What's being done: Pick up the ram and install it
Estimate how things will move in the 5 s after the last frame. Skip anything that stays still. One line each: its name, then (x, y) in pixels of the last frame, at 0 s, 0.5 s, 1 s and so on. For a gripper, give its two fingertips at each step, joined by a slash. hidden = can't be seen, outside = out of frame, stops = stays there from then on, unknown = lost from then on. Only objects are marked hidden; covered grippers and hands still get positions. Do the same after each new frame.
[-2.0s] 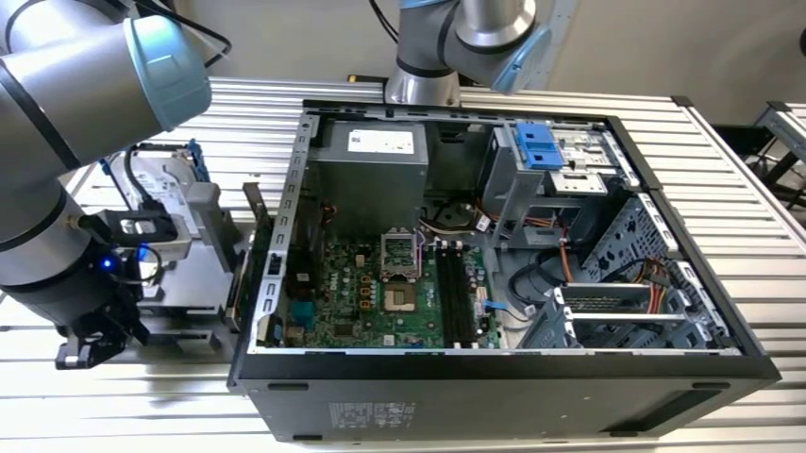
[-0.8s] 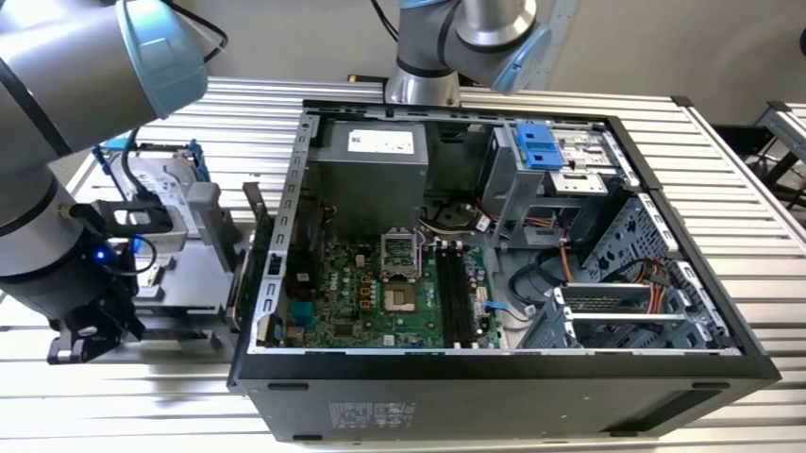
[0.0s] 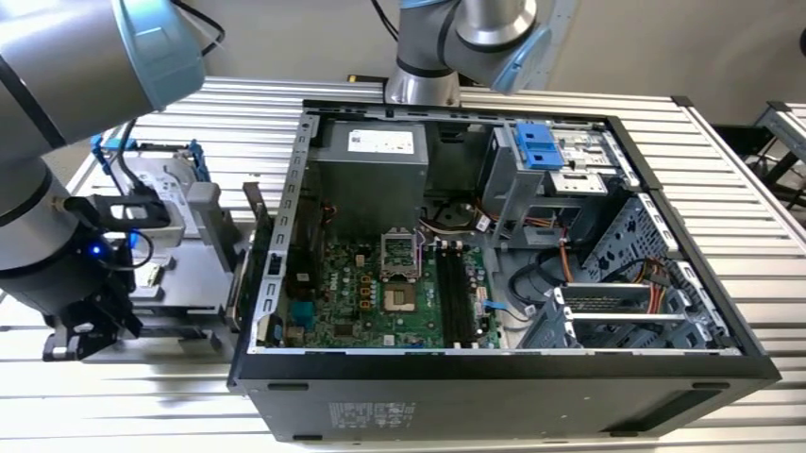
RAM stick: (139, 330) (134, 324) (129, 320) (125, 316) (123, 314) (121, 313) (119, 311) (117, 310) stops
gripper: (130, 332)/(130, 332) (126, 328)/(126, 328) (122, 324)/(122, 324) (117, 319)/(117, 319) (112, 315)/(112, 315) (108, 312)/(108, 312) (107, 310)/(107, 310) (106, 308)/(106, 308) stops

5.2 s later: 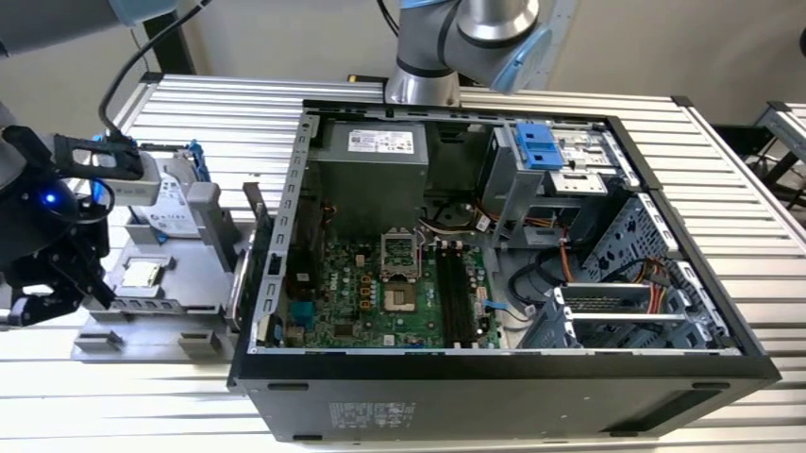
RAM stick: (113, 305) (110, 299) (108, 293) (105, 287) (104, 281) (104, 276) (102, 270) (100, 262) (98, 254) (96, 246) (93, 238)
gripper: (101, 302)/(101, 302) (96, 297)/(96, 297) (92, 292)/(92, 292) (90, 285)/(90, 285) (89, 280)/(89, 280) (90, 273)/(90, 273) (91, 272)/(91, 272) (95, 262)/(95, 262) (94, 254)/(94, 254) (89, 246)/(89, 246) (83, 237)/(83, 237)

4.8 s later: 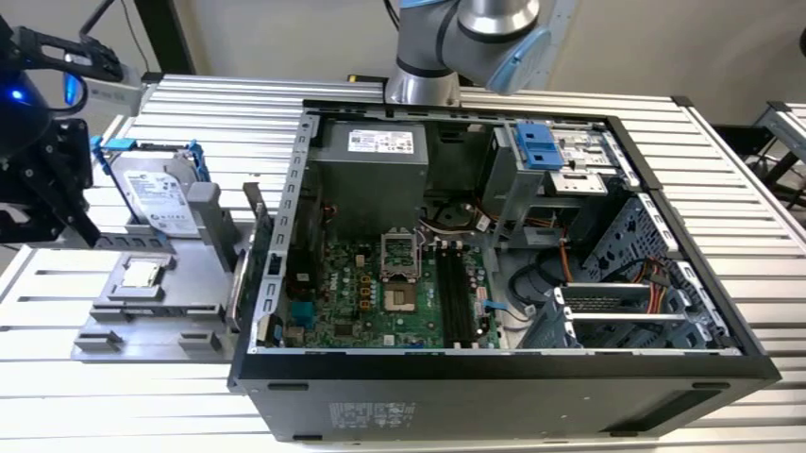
RAM stick: (94, 242) (91, 233) (87, 225) (84, 217) (80, 209) (90, 208) (103, 208) (115, 208) (128, 209) (147, 209) (166, 209)
gripper: (86, 241)/(86, 241) (79, 231)/(79, 231) (73, 223)/(73, 223) (69, 215)/(69, 215) (64, 207)/(64, 207) (64, 206)/(64, 206) (72, 206)/(72, 206) (93, 206)/(93, 206) (113, 206)/(113, 206) (134, 207)/(134, 207) (155, 207)/(155, 207)

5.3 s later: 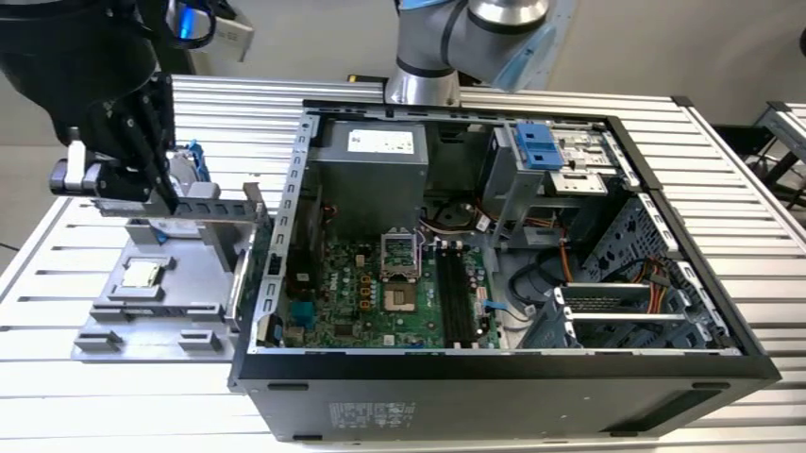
RAM stick: (178, 209) (203, 210) (225, 210) (248, 210) (274, 210) (297, 210) (318, 210) (338, 210) (358, 209) (378, 209) (394, 209)
gripper: (168, 207)/(168, 207) (191, 207)/(191, 207) (216, 208)/(216, 208) (240, 208)/(240, 208) (263, 208)/(263, 208) (286, 209)/(286, 209) (308, 209)/(308, 209) (329, 209)/(329, 209) (349, 209)/(349, 209) (369, 210)/(369, 210) (384, 210)/(384, 210)

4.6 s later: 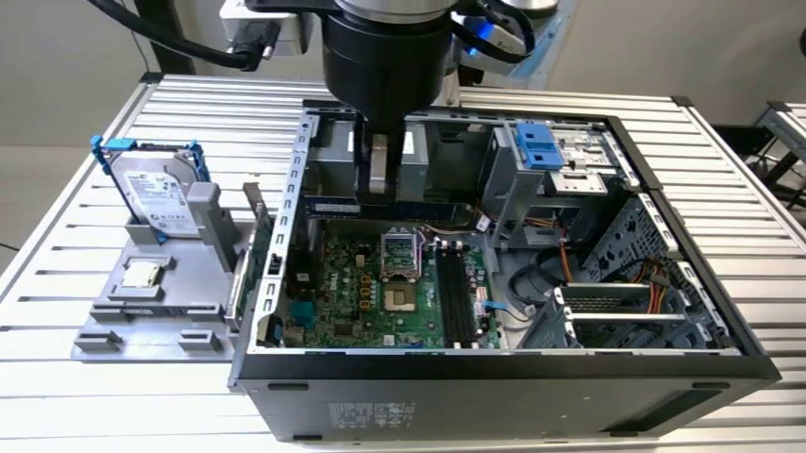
RAM stick: (382, 209) (397, 209) (415, 210) (434, 210) (454, 211) (475, 211) (488, 209) (490, 204) (492, 199) (494, 193) (495, 185)
gripper: (372, 210)/(372, 210) (387, 210)/(387, 210) (404, 210)/(404, 210) (424, 210)/(424, 210) (445, 210)/(445, 210) (464, 211)/(464, 211) (481, 211)/(481, 211) (483, 211)/(483, 211) (483, 205)/(483, 205) (485, 194)/(485, 194) (485, 186)/(485, 186)

